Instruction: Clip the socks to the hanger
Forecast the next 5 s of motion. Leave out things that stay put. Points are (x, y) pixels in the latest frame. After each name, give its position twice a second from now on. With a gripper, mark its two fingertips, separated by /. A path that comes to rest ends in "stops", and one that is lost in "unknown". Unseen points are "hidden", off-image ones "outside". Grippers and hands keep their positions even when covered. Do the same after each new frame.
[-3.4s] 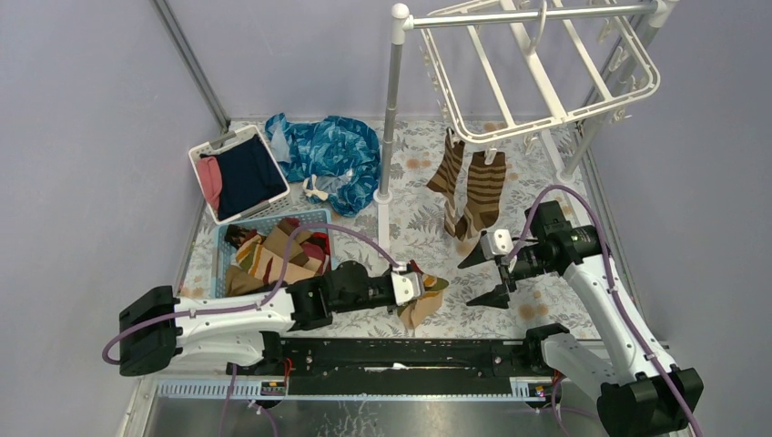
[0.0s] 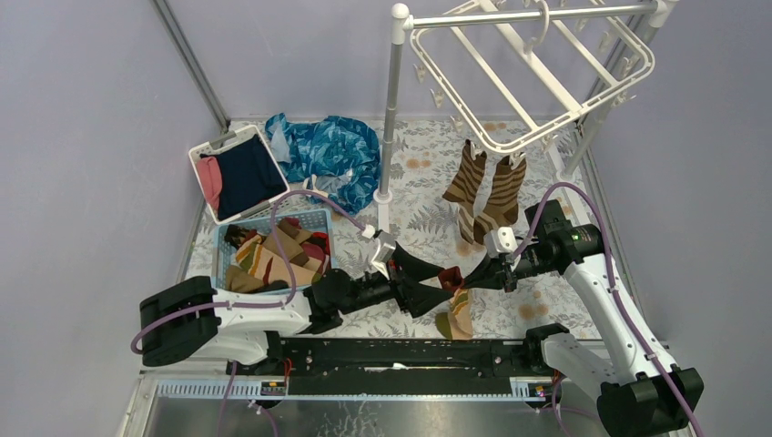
robot's left gripper: (448, 276)/(455, 297) (450, 281)/(455, 292) (452, 286)/(452, 286) (454, 290)/(454, 290) (454, 297)/(454, 297) (457, 297)/(457, 297) (448, 289)/(450, 310) (442, 290)/(445, 311) (452, 291)/(454, 304) (454, 289)/(457, 308) (461, 293)/(461, 293)
robot's right gripper: (460, 285)/(460, 285) (460, 285)/(460, 285) (461, 286)/(460, 285) (465, 304)/(456, 268) (463, 303)/(456, 276) (460, 294)/(457, 286) (459, 291)/(459, 290) (459, 290)/(459, 289) (460, 290)/(459, 289) (462, 286)/(461, 285) (463, 286)/(462, 282)

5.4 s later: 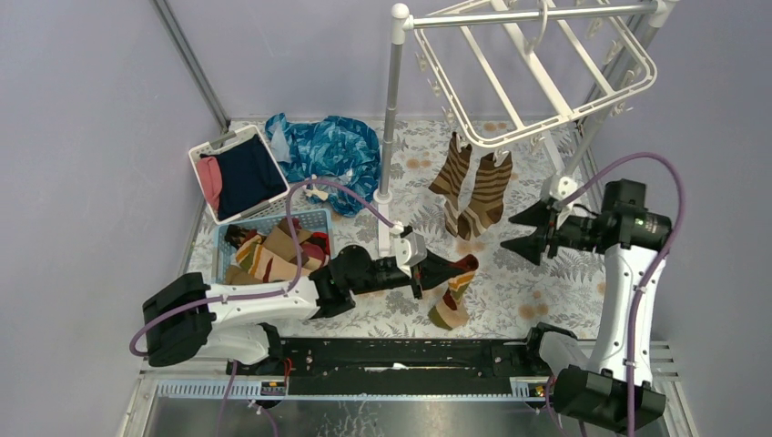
multicolored striped sock with red cuff: (454, 295) (453, 274) (453, 271) (455, 270) (458, 268) stops
brown striped sock: (451, 180) (452, 180) (450, 178) (451, 176) (453, 178) (453, 177) (457, 175) (471, 188) (467, 184) (462, 181) (436, 166)
brown striped sock: (486, 194) (487, 194) (485, 194) (485, 192) (489, 194) (490, 195) (489, 192) (506, 203) (500, 200) (498, 198) (472, 187)
robot's left gripper: (466, 273)/(466, 273) (463, 257)/(463, 257) (462, 258)/(462, 258) (466, 255)/(466, 255) stops
robot's right gripper: (500, 244)/(508, 220) (534, 193)/(555, 162) (531, 184)/(549, 149) (519, 172)/(531, 135) (515, 177)/(527, 137) (518, 169)/(529, 131) (523, 163)/(534, 129) (529, 183)/(548, 153) (534, 177)/(556, 146) (540, 152)/(566, 124) (505, 163)/(522, 135)

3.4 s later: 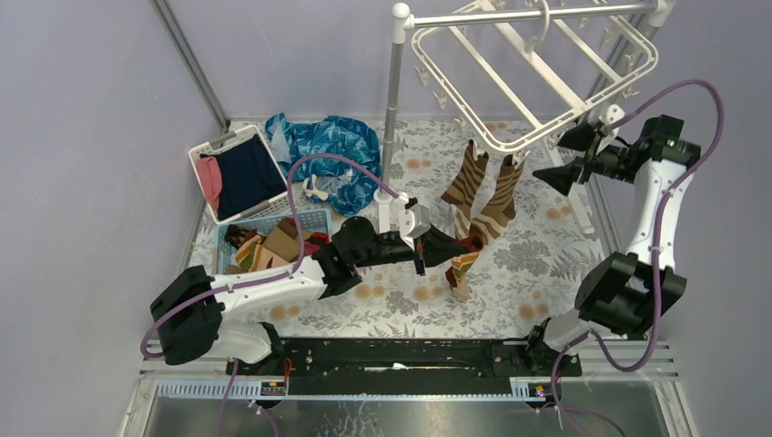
brown striped sock: (466, 186) (469, 185) (463, 181) (451, 174) (431, 162) (439, 164) (429, 160) (448, 176) (448, 175) (459, 183) (462, 181)
brown striped sock: (498, 200) (503, 201) (498, 198) (488, 193) (457, 180) (461, 178) (460, 178) (476, 188) (478, 192) (494, 194) (498, 191)
robot's right gripper: (532, 173)/(546, 141) (533, 176)/(555, 145) (540, 161)/(567, 131) (509, 160)/(527, 131) (500, 173)/(514, 142) (500, 178)/(517, 146) (501, 177)/(518, 146) (501, 183)/(518, 150) (497, 229)/(512, 192) (482, 258)/(482, 218) (477, 255)/(477, 224)

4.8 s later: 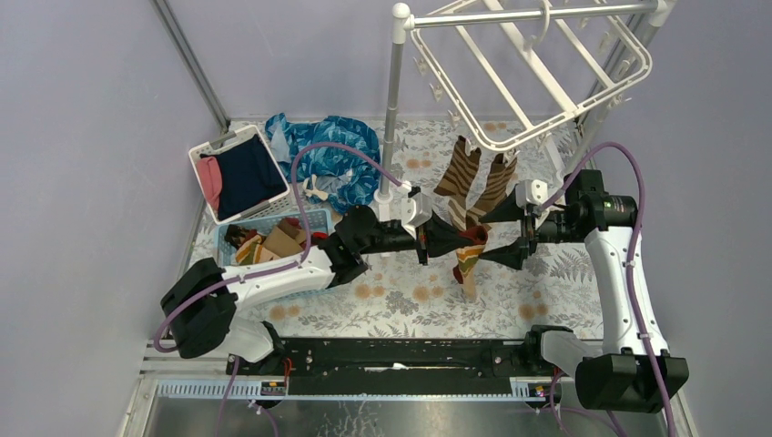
multicolored striped sock with red cuff: (469, 258) (470, 257) (510, 245) (567, 229) (556, 220) (554, 217) stops
brown striped sock: (457, 179) (472, 185) (465, 183) (470, 178) (448, 175) (450, 173) (435, 165) (431, 162) (436, 163) (432, 163) (438, 163)
brown striped sock: (493, 191) (509, 192) (501, 194) (503, 196) (488, 192) (483, 188) (466, 183) (459, 179) (461, 179) stops
robot's left gripper: (476, 243)/(476, 243) (479, 244)/(479, 244) (458, 200)/(464, 237) (500, 197)/(506, 233) (529, 177)/(553, 198) (520, 157)/(550, 174) (519, 142)/(549, 158) (515, 132)/(546, 146) (509, 125)/(539, 138) stops
robot's right gripper: (478, 257)/(478, 222) (476, 241)/(476, 237) (510, 233)/(510, 232) (576, 214)/(577, 213) (572, 204)/(572, 203) (567, 201)/(568, 200) stops

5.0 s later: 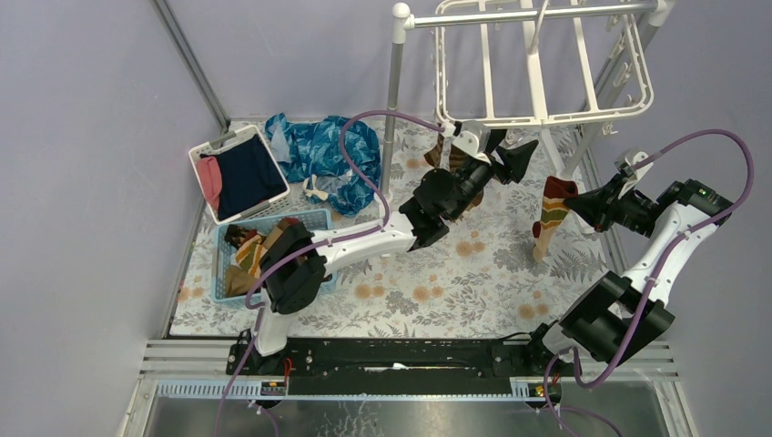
multicolored striped sock with red cuff: (551, 216) (551, 216) (549, 215) (524, 208) (516, 197) (511, 190) stops
robot's left gripper: (510, 126)/(535, 139) (517, 129)/(526, 133) (517, 129)/(524, 132) (515, 125)/(520, 127) (515, 128)/(520, 130) (515, 127)/(520, 129) (516, 127)/(520, 130) (518, 130)/(521, 134) stops
robot's right gripper: (564, 201)/(565, 200) (564, 201)/(565, 200) (560, 199)/(560, 199) (529, 193)/(530, 193) (523, 171)/(523, 170) (522, 167)/(522, 166) (519, 171)/(519, 170) stops

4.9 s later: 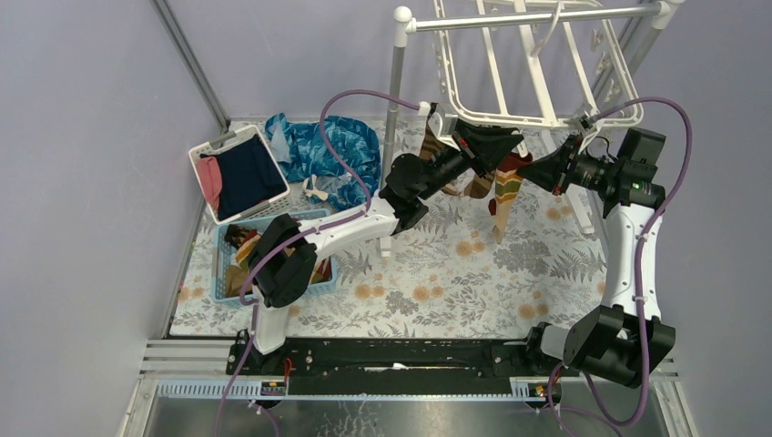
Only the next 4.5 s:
multicolored striped sock with red cuff: (507, 192) (507, 192) (508, 192) (509, 192) (507, 190) (506, 179) (512, 176) (515, 185) (513, 175) (516, 183)
brown striped sock: (437, 157) (441, 163) (441, 163) (441, 163) (441, 163) (443, 161) (445, 167) (449, 177) (444, 164) (447, 170)
brown striped sock: (475, 169) (481, 173) (480, 173) (479, 173) (480, 172) (478, 171) (477, 180) (481, 187) (478, 180) (482, 187)
robot's left gripper: (519, 131)/(522, 135) (520, 132)/(523, 136) (519, 133)/(522, 137) (519, 133)/(522, 138) (518, 132)/(525, 143) (503, 146)/(519, 168) (449, 192)/(465, 217) (364, 210)/(391, 227) (317, 230)/(348, 228) (289, 245)/(299, 238)
robot's right gripper: (516, 170)/(517, 170) (516, 174)/(516, 174) (517, 176)/(517, 175) (519, 170)/(519, 169) (519, 168)/(521, 166) (514, 183)/(529, 163) (506, 227)/(522, 202) (494, 262)/(507, 232) (496, 255)/(512, 231) (498, 253)/(514, 232)

